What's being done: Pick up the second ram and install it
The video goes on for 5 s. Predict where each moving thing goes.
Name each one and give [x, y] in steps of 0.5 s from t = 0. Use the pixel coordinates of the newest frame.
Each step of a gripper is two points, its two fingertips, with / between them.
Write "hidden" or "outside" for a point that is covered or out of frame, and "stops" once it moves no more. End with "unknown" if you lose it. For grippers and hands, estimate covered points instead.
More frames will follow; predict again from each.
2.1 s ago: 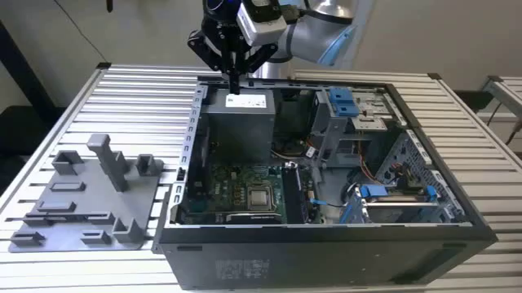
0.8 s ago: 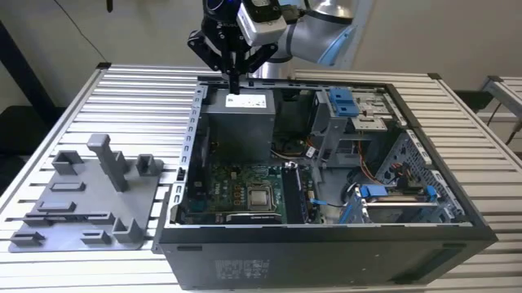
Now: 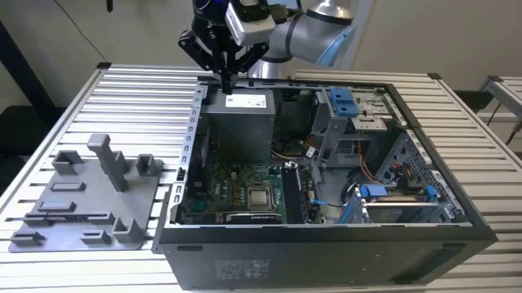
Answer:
gripper: [228, 90]/[228, 90] [221, 90]/[220, 90] [212, 90]/[212, 90] [205, 90]/[205, 90] [195, 90]/[195, 90] [184, 90]/[184, 90] [175, 90]/[175, 90] [164, 90]/[164, 90] [153, 90]/[153, 90] [139, 90]/[139, 90] [125, 90]/[125, 90]

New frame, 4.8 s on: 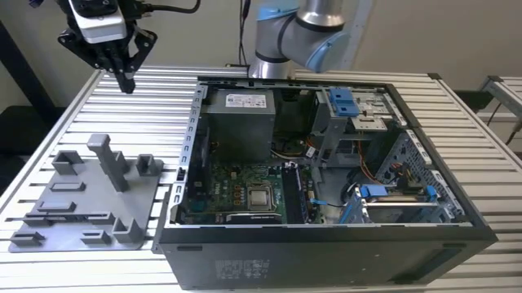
gripper: [131, 90]/[131, 90] [116, 90]/[116, 90] [105, 91]/[105, 91] [97, 91]/[97, 91] [88, 91]/[88, 91] [80, 91]/[79, 91] [70, 91]/[70, 91] [62, 92]/[62, 92] [54, 92]/[54, 92] [53, 92]/[52, 92] [50, 95]/[50, 95]

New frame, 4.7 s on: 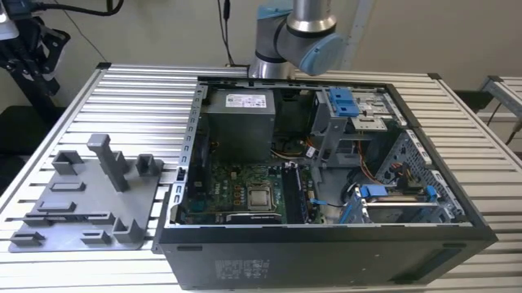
gripper: [52, 92]/[52, 92] [48, 98]/[48, 98] [43, 105]/[43, 105] [38, 111]/[38, 111] [32, 117]/[31, 117] [26, 124]/[26, 124] [18, 135]/[18, 135] [12, 142]/[12, 142] stops

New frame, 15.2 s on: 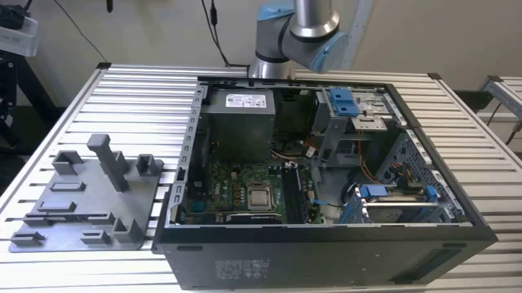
gripper: [11, 146]/[11, 146] [11, 146]/[11, 146] [11, 146]/[10, 146] [11, 146]/[10, 147] [11, 147]/[10, 147] [11, 147]/[10, 147] [11, 146]/[10, 147] [16, 139]/[4, 154] [18, 135]/[1, 158] stops

